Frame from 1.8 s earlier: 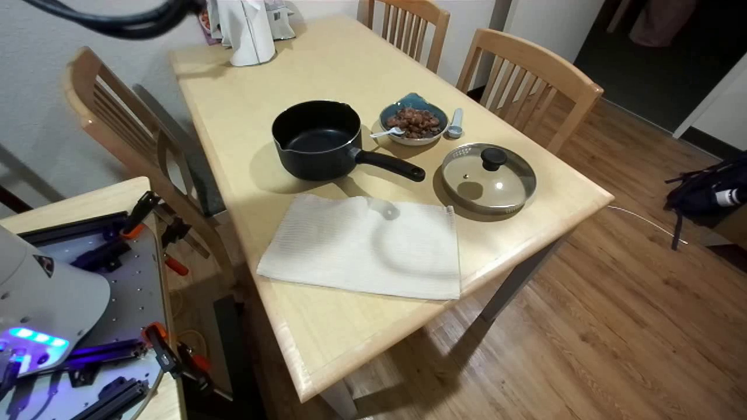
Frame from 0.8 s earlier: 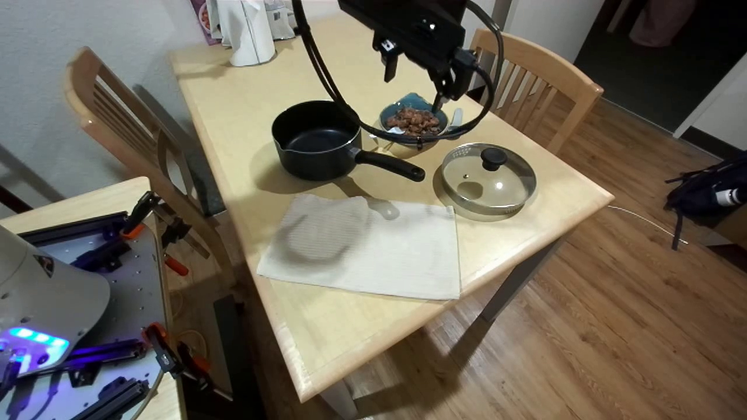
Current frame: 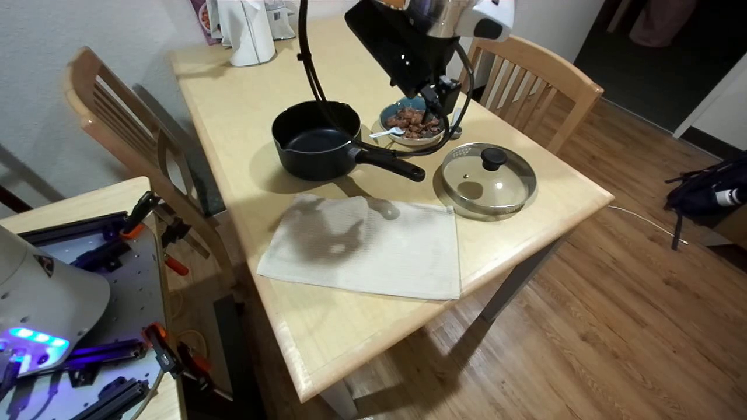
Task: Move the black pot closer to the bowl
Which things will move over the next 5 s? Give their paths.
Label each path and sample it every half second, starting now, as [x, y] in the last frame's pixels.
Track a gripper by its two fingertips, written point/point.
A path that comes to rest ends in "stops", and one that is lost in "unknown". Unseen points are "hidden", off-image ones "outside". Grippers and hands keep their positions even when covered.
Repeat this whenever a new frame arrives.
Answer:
gripper: [425, 121]/[396, 87] [431, 125]/[404, 92] [440, 142]/[419, 113] [452, 146]/[434, 118] [448, 156]/[436, 130] [420, 167]/[414, 143] [414, 172]/[412, 149] [405, 188]/[407, 169] [406, 185]/[409, 165] [395, 176]/[405, 157] [393, 190]/[404, 169]

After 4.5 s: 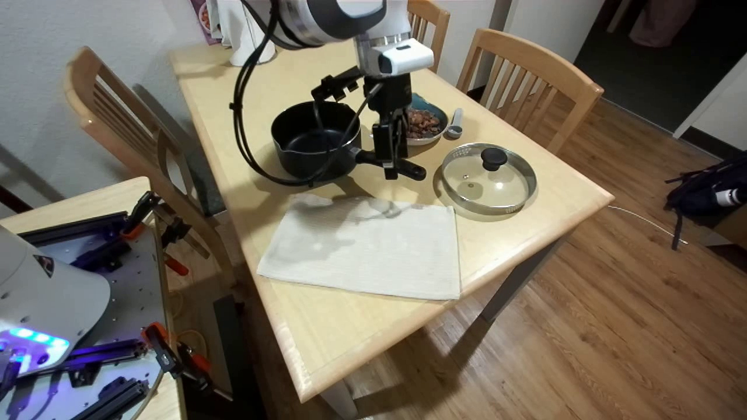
gripper: [393, 178]/[404, 159] [393, 190]/[404, 169] [400, 171]/[410, 151] [402, 151]/[413, 132] [410, 146]/[418, 125] [411, 155]/[415, 132] [404, 160]/[409, 137] [388, 174]/[405, 153] [381, 175]/[399, 154] stops

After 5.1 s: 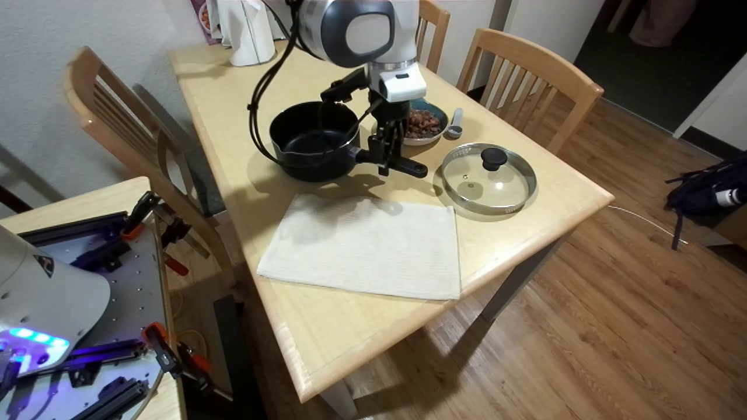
black pot: [323, 142] [323, 144] [324, 152] [329, 155] [332, 157] stops
gripper: [384, 175]/[396, 160] [387, 174]/[394, 164] [402, 173]/[403, 172] [409, 167]/[409, 167] [403, 152]/[402, 152] [409, 152]/[407, 151] [413, 154]/[407, 152] [414, 154]/[407, 151] [431, 139]/[413, 134] [441, 136]/[418, 130] [432, 136]/[415, 131]

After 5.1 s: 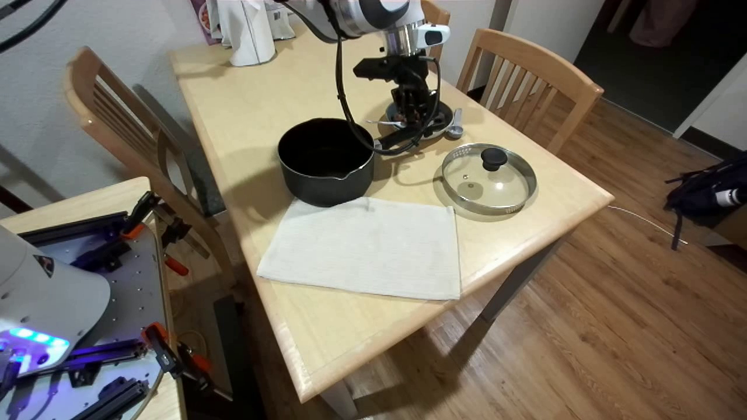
black pot: [335, 159] [339, 164] [351, 167] [364, 169] [376, 164] [388, 159] [392, 157] [401, 148] [396, 153] [389, 148] [386, 148]
gripper: [428, 136]/[414, 132] [418, 133]/[409, 131] [410, 128]/[399, 128] [409, 118]/[397, 119] [402, 110]/[390, 113] [384, 111]/[372, 115] [384, 108]/[372, 112] [405, 82]/[393, 87] [385, 95]/[374, 100] [365, 101]/[354, 106] [357, 95]/[346, 100]

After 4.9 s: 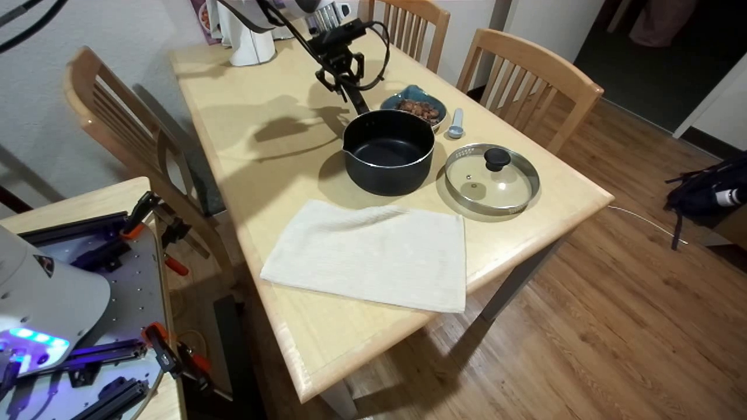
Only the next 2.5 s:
gripper: [358, 96]/[347, 101] [347, 99]/[333, 106] [346, 102]/[320, 113] [342, 89]/[316, 103] [313, 41]/[291, 62] [345, 2]/[322, 28]

